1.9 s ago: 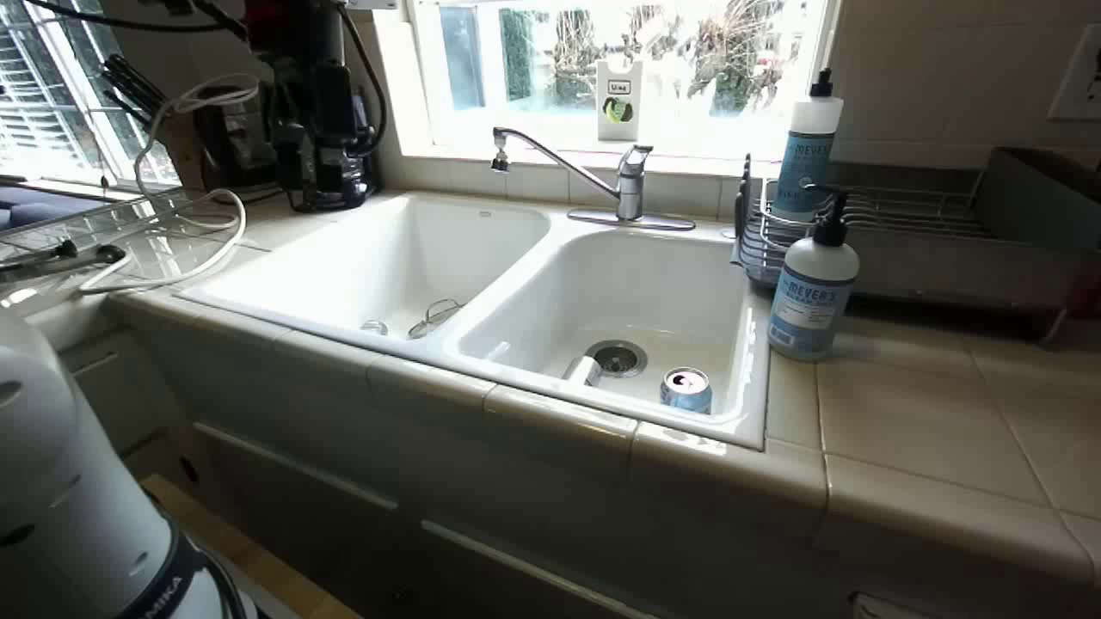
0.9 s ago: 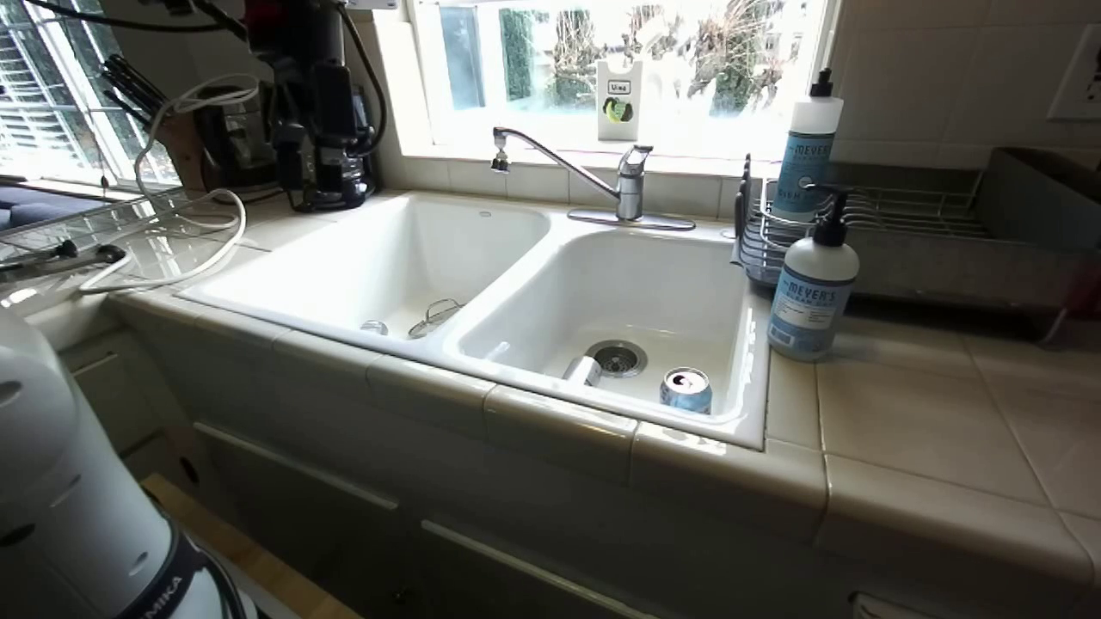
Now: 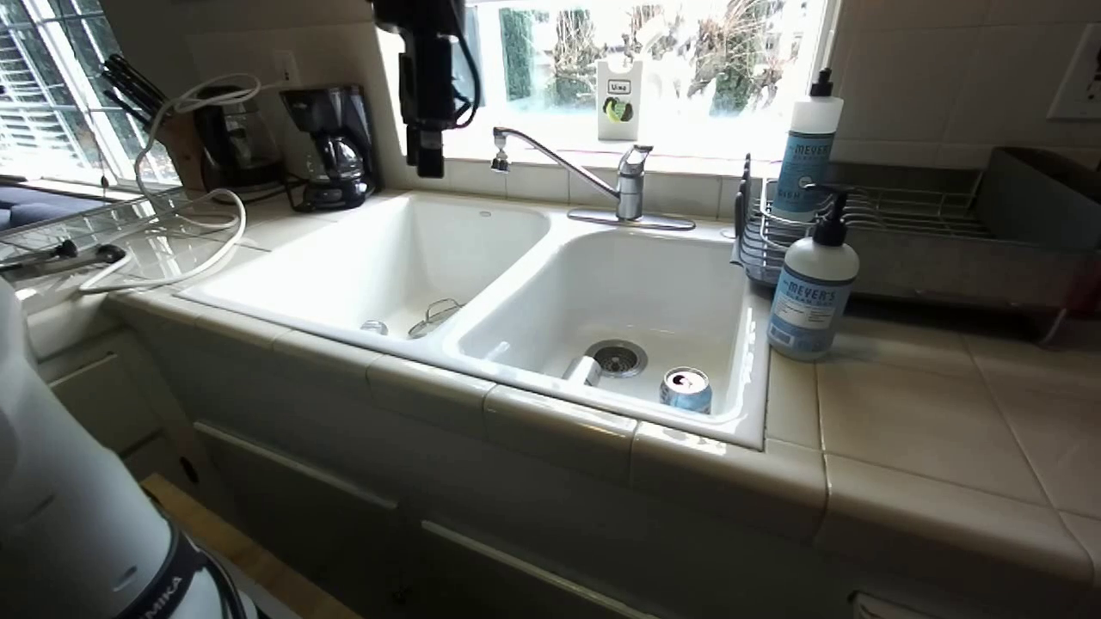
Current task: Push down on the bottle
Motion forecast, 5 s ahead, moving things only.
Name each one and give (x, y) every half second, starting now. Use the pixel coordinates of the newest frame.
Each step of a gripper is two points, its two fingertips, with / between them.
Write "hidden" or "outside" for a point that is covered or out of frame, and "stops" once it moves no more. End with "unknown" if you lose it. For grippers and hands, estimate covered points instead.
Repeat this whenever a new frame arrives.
gripper: (434, 177)/(421, 168) (575, 126)/(568, 109) (719, 67)/(710, 42) (770, 61)/(758, 35) (828, 46)/(794, 27) (829, 119)/(773, 104) (822, 143)/(799, 136) (855, 139)/(855, 139) (851, 156)/(850, 156) (849, 173)/(848, 173) (850, 180)/(849, 180)

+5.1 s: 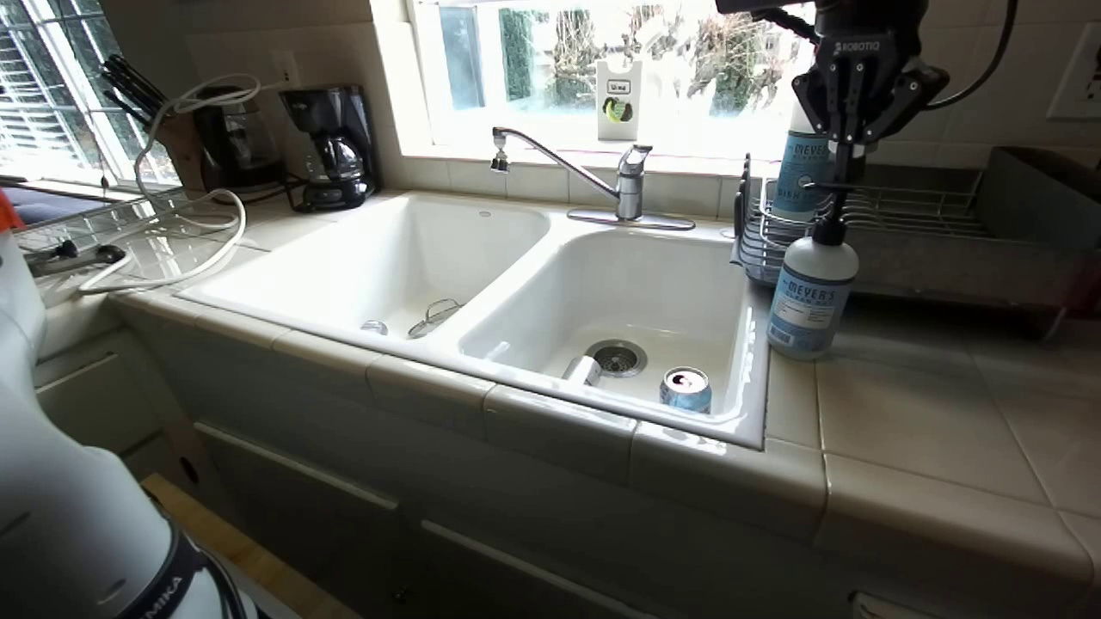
gripper: (850, 182)/(849, 182) (848, 187)/(847, 187) (843, 192)/(843, 191) (841, 203)/(841, 203) (842, 203)/(841, 203) (847, 192)/(846, 192) (851, 173)/(851, 172) (846, 136)/(827, 131) (772, 93)/(727, 76) (730, 74)/(688, 58) (733, 75)/(691, 58)

